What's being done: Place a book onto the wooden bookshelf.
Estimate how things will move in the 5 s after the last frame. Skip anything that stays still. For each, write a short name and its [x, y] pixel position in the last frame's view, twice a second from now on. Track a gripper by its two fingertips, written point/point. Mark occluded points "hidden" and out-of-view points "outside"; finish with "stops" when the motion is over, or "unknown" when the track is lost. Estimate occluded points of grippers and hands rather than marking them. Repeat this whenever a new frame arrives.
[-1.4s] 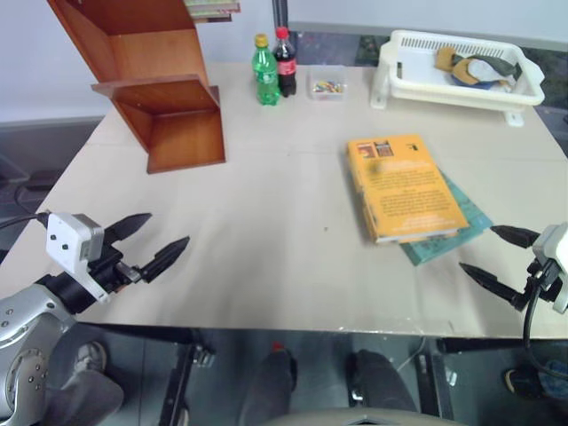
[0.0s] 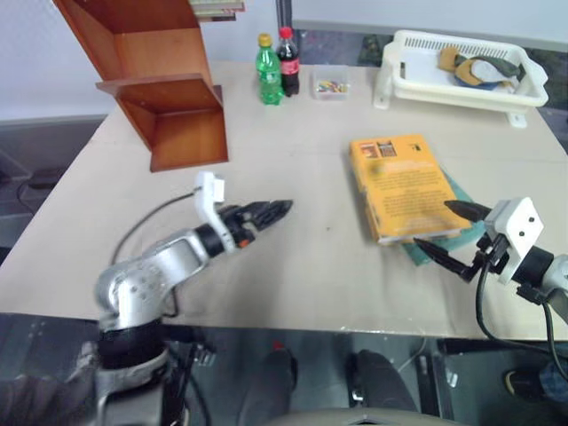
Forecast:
thick orange book: [407, 189] [407, 189] [409, 188] [411, 188] [387, 177] [326, 137] [264, 85] [294, 37] [191, 39] [156, 53] [152, 58]
left gripper: [271, 202]/[293, 202] [352, 199]/[364, 181] [363, 210]/[379, 189] [376, 206]/[390, 185] [356, 193]/[366, 178] [293, 154]/[304, 153] [234, 85]/[241, 100] [256, 32]/[262, 50] [172, 34]/[176, 52] [147, 49]/[151, 68] [143, 55]/[148, 75]
right gripper: [444, 202]/[413, 239] [451, 214]/[418, 252] [461, 230]/[422, 270] [469, 236]/[427, 274] [465, 229]/[423, 269] [448, 217]/[410, 259] [417, 205]/[387, 246] [408, 202]/[380, 243] [400, 197]/[372, 238] [392, 171]/[361, 214] [387, 138]/[353, 184]

